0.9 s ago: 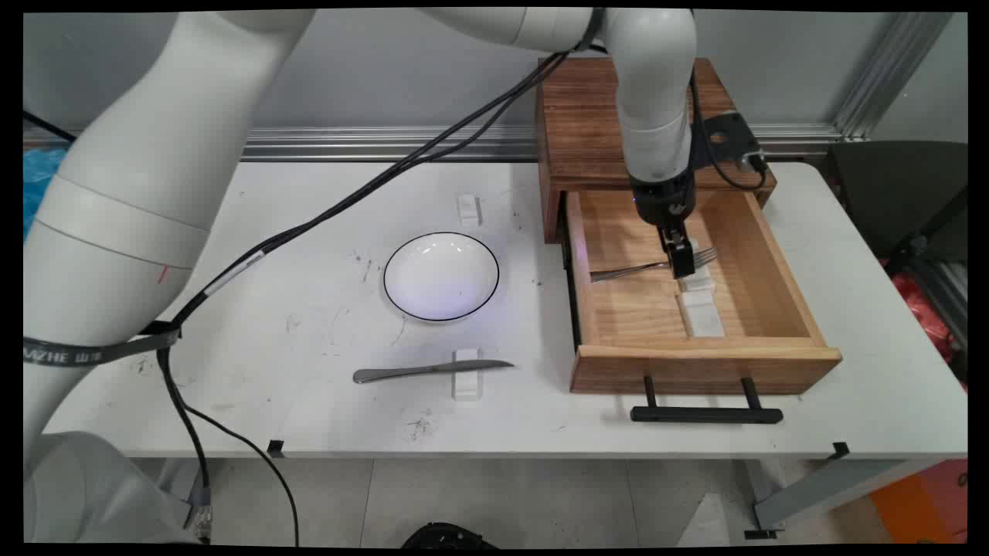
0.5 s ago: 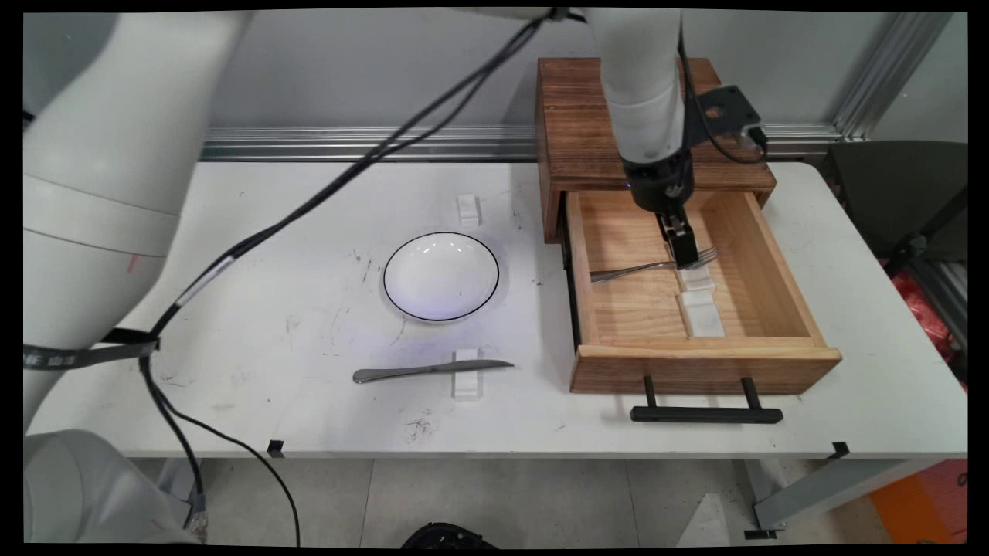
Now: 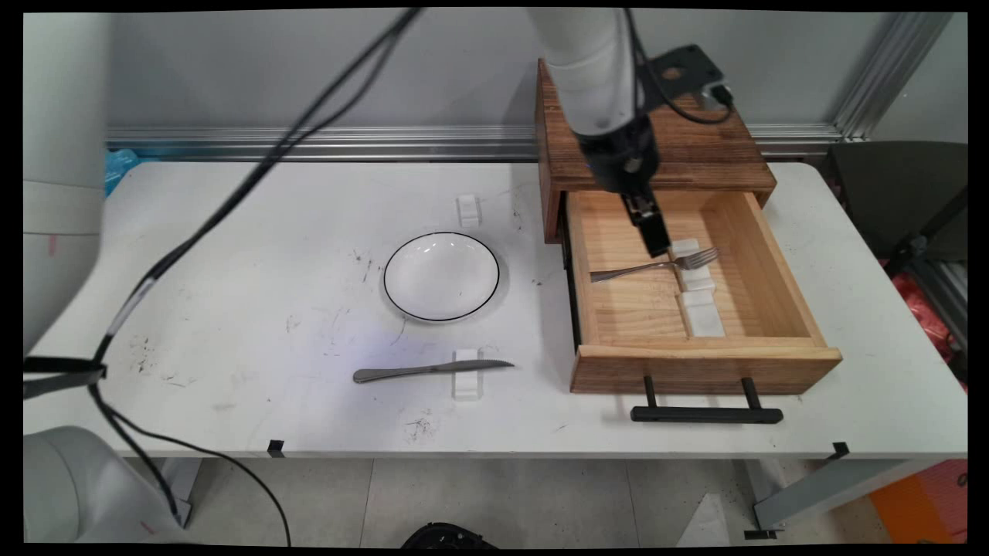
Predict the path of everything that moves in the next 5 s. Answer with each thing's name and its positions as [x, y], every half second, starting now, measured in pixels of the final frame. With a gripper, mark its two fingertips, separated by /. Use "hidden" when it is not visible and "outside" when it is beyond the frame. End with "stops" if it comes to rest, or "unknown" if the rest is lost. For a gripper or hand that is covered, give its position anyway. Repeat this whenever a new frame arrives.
silver table knife: [433, 369] [433, 369] [433, 369] [433, 369] [433, 369] [433, 369] [433, 369] [432, 369] [430, 366] [427, 363] [428, 350]
black robot gripper: [660, 255]/[651, 226] [555, 259]/[551, 227] [440, 300]/[439, 246] [374, 354]/[384, 294] [378, 385]/[387, 325] [397, 399]/[404, 339] [407, 401]/[413, 344] [407, 396]/[413, 350] [405, 386]/[409, 353] [402, 375]/[405, 357] [403, 357]/[404, 349]

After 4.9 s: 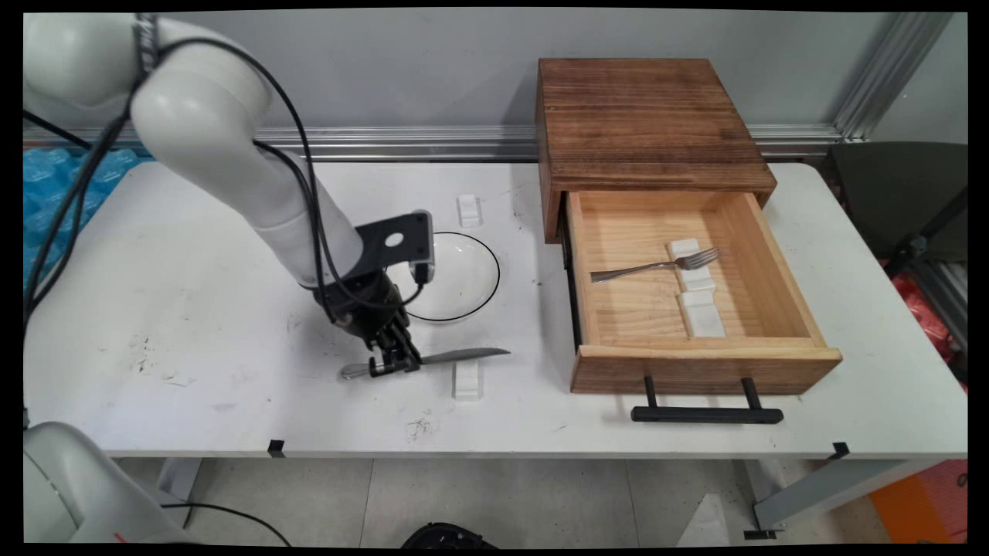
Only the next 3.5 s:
silver table knife: [425, 361] [438, 318] [504, 266] [612, 236] [668, 248] [684, 279] [684, 299] [682, 308]
black robot gripper: [400, 368]/[402, 360] [410, 327]/[410, 319] [478, 276]/[477, 268] [593, 246]/[592, 237] [657, 257]/[656, 247] [679, 287]/[677, 276] [681, 305]/[679, 296] [679, 314]/[678, 305]

